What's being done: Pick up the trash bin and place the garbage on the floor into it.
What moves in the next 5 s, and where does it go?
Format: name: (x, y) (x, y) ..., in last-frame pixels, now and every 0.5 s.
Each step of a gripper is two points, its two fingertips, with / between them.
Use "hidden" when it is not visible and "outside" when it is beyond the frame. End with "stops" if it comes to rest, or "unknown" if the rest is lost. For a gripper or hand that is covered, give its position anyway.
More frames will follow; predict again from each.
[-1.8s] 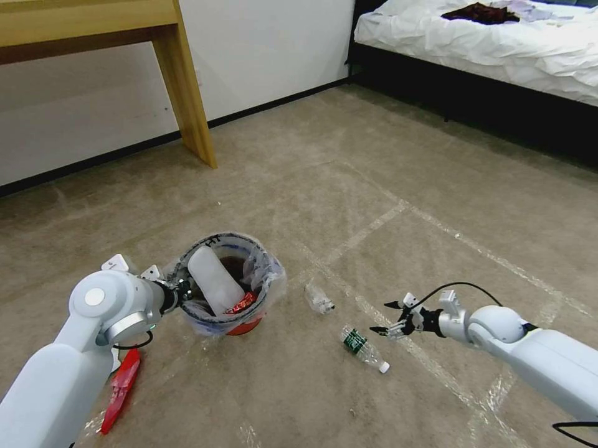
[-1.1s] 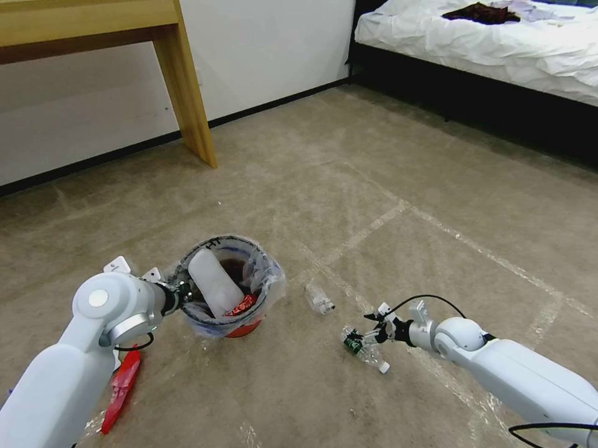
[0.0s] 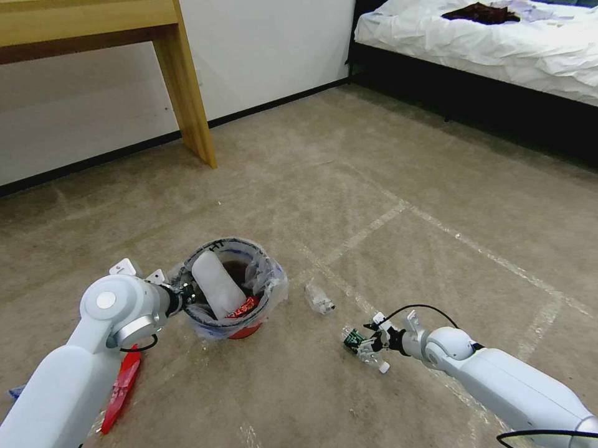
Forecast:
plastic bottle with green label: (363, 349) (363, 349) (363, 349) (363, 349) (362, 349) (360, 304) (356, 216) (313, 191) (244, 213) (216, 238) (219, 242)
robot's right gripper: (366, 326)/(348, 344) (366, 329)/(347, 346) (367, 334)/(349, 351) (366, 336)/(348, 353) (359, 341)/(349, 351) (352, 309)/(348, 313) (357, 183)/(350, 186) (306, 167)/(300, 171) (226, 211)/(221, 217) (205, 233)/(200, 240) (214, 233)/(209, 240)

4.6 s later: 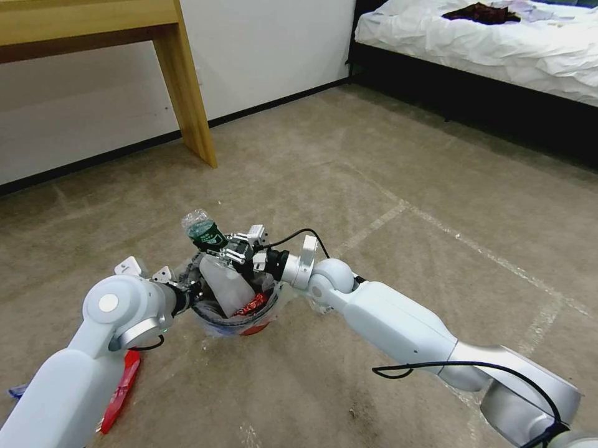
red trash bin with plastic liner: (235, 286) (235, 285) (232, 281) (232, 280) (234, 281) (233, 283) (226, 283) (217, 282) (209, 282) stops
plastic bottle with green label: (212, 243) (221, 242) (225, 262) (225, 288) (226, 298) (224, 299) (217, 300) (210, 298) (202, 297) stops
crumpled clear plastic bottle: (320, 299) (320, 299) (320, 299) (320, 299) (320, 299) (320, 299) (320, 299) (320, 299) (320, 300) (320, 308) (321, 323)
robot's left gripper: (203, 297)/(203, 297) (201, 298)/(202, 297) (201, 293)/(201, 293) (200, 292)/(200, 292) (200, 294)/(200, 294) (199, 297)/(200, 297) (191, 298)/(191, 298) (183, 298)/(183, 298) (174, 296)/(174, 296) stops
robot's right gripper: (205, 236)/(200, 243) (215, 236)/(211, 243) (223, 246)/(212, 267) (229, 243)/(213, 276) (233, 204)/(214, 236) (266, 118)/(238, 143) (382, 141)/(347, 153) (413, 196)/(376, 204) (405, 214)/(370, 222) (399, 217)/(364, 224) (394, 218)/(360, 226)

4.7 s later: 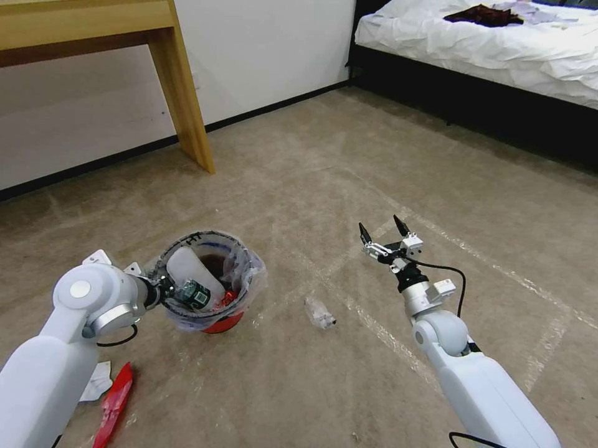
red trash bin with plastic liner: (206, 282) (211, 285) (211, 286) (212, 286) (214, 286) (217, 286) (219, 286) (220, 287) (221, 288) stops
plastic bottle with green label: (199, 297) (204, 300) (204, 301) (204, 301) (206, 301) (209, 301) (210, 301) (210, 302) (213, 304) stops
crumpled clear plastic bottle: (320, 313) (322, 329) (323, 346) (325, 367) (326, 377) stops
robot's left gripper: (172, 295)/(172, 295) (177, 297)/(178, 296) (177, 297)/(177, 297) (177, 297)/(177, 297) (178, 297)/(178, 297) (183, 298)/(183, 298) (182, 298)/(182, 297) (182, 298)/(182, 298) (185, 300)/(185, 300) stops
robot's right gripper: (396, 217)/(362, 225) (394, 218)/(360, 226) (393, 219)/(359, 227) (392, 221)/(358, 229) (387, 228)/(355, 244) (373, 307)/(362, 341) (363, 346)/(359, 384) (336, 361)/(333, 401) (349, 358)/(341, 394) (351, 359)/(341, 393) (348, 357)/(338, 390)

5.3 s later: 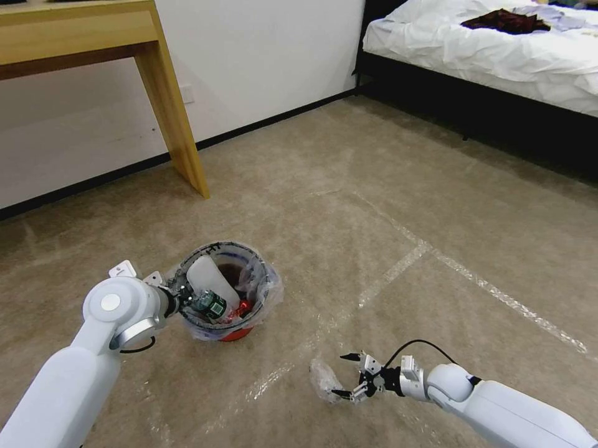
red trash bin with plastic liner: (225, 291) (226, 292) (227, 292) (228, 292) (228, 293) (229, 293) (229, 293) (229, 288) (231, 283) stops
plastic bottle with green label: (216, 307) (217, 308) (218, 308) (218, 308) (218, 309) (219, 309) (219, 309) (220, 304) (223, 299) (227, 297) (228, 297)
crumpled clear plastic bottle: (327, 382) (327, 382) (326, 382) (324, 378) (321, 375) (320, 367) (320, 340) (322, 238) (300, 160) (262, 169) (253, 217)
robot's left gripper: (189, 303)/(189, 303) (190, 303)/(190, 303) (191, 303)/(191, 303) (191, 303)/(191, 303) (190, 304)/(190, 304) (192, 304)/(192, 304) (192, 304)/(192, 304) (190, 298)/(190, 298) (194, 295)/(194, 294) (200, 293)/(200, 293) (200, 292)/(201, 291)
robot's right gripper: (343, 357)/(334, 390) (338, 356)/(329, 388) (335, 356)/(326, 388) (329, 355)/(321, 387) (322, 361)/(317, 380) (321, 368)/(321, 370) (321, 348)/(321, 348) (333, 230)/(333, 230) (309, 129)/(309, 129) (249, 177)/(248, 178) (245, 234)/(244, 234)

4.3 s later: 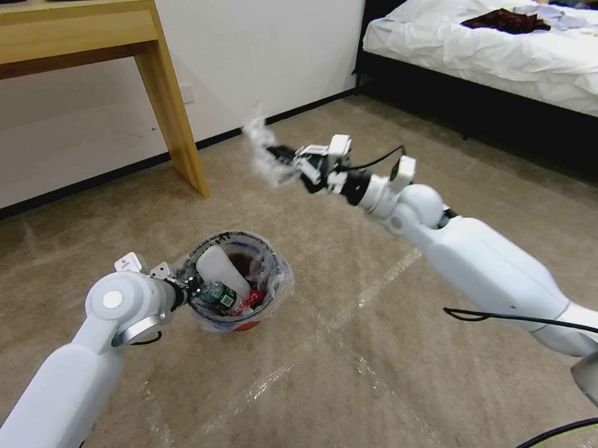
crumpled clear plastic bottle: (265, 150) (257, 198) (248, 246) (239, 268) (234, 270) (234, 274) (235, 280) (237, 286) (236, 284) (240, 282) (247, 283)
robot's right gripper: (267, 149)/(267, 149) (242, 216)/(242, 216) (249, 252)/(249, 252) (246, 263)/(246, 263) (242, 263)/(242, 263) (243, 264)/(243, 267) (246, 250)/(241, 275) (247, 243)/(241, 284) (249, 239)/(243, 278) (242, 241)/(241, 281) (247, 243)/(252, 283)

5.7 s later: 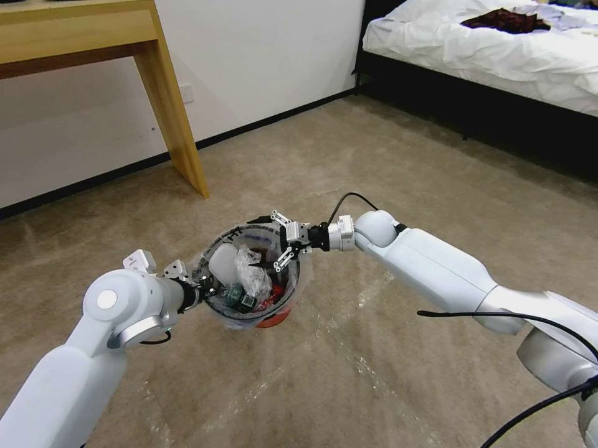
red trash bin with plastic liner: (249, 276) (238, 282) (238, 284) (239, 284) (239, 284) (239, 284) (238, 283) (238, 282) (238, 283) (241, 286) (244, 289)
plastic bottle with green label: (242, 300) (239, 305) (238, 308) (239, 309) (239, 309) (239, 309) (239, 309) (238, 309) (239, 311) (241, 313) (242, 316)
crumpled clear plastic bottle: (252, 274) (255, 291) (257, 297) (257, 299) (257, 300) (258, 300) (257, 299) (256, 299) (258, 300) (260, 304) (262, 308)
robot's left gripper: (210, 292)/(211, 292) (204, 294)/(204, 294) (206, 293)/(206, 293) (207, 294)/(207, 294) (207, 294)/(207, 294) (207, 293)/(207, 293) (207, 294)/(207, 294) (204, 295)/(204, 295) (206, 296)/(207, 296) (206, 299)/(206, 299) (210, 304)/(210, 304)
robot's right gripper: (254, 221)/(255, 262) (258, 218)/(257, 260) (254, 214)/(253, 256) (259, 204)/(255, 246) (259, 205)/(255, 246) (289, 169)/(268, 197) (372, 152)/(339, 165) (477, 168)/(430, 173) (529, 218)/(473, 217) (507, 247)/(453, 245) (494, 253)/(442, 252)

